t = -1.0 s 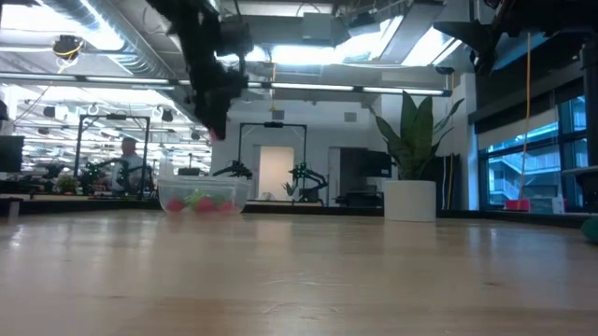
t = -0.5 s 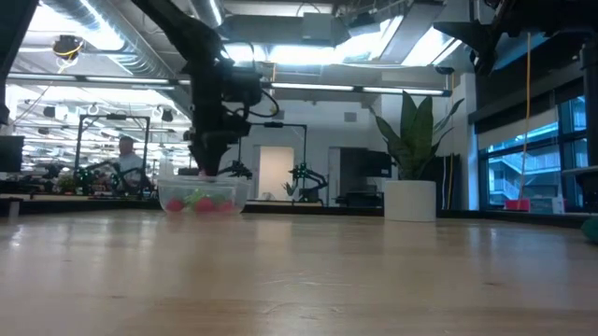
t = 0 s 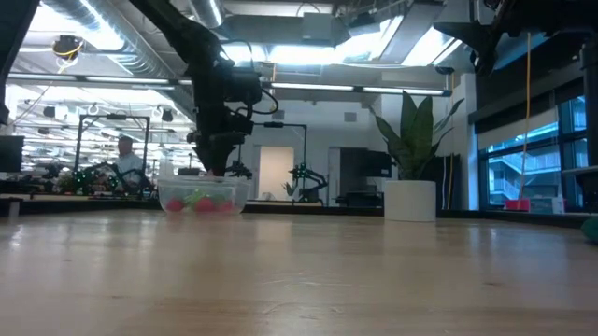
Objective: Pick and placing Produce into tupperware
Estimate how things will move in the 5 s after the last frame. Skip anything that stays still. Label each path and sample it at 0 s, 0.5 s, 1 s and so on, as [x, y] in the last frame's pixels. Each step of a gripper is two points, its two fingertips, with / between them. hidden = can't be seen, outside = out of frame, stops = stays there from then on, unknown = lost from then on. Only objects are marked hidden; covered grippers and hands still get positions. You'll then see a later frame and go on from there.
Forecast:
small red radish: [212, 175] [213, 198] [213, 203] stops
robot's left gripper: [215, 179]/[220, 181] [214, 178]/[220, 181] [238, 130]/[246, 130] outside outside outside [158, 43]/[154, 28] [169, 81]/[167, 67] [170, 95]/[168, 84] stops
robot's right gripper: outside/[434, 25] outside/[434, 25] outside/[434, 25] outside outside [456, 26]/[453, 42] [451, 45]/[446, 61] [461, 39]/[453, 56] [455, 55]/[450, 70] [463, 64]/[460, 77] [461, 91]/[460, 100]

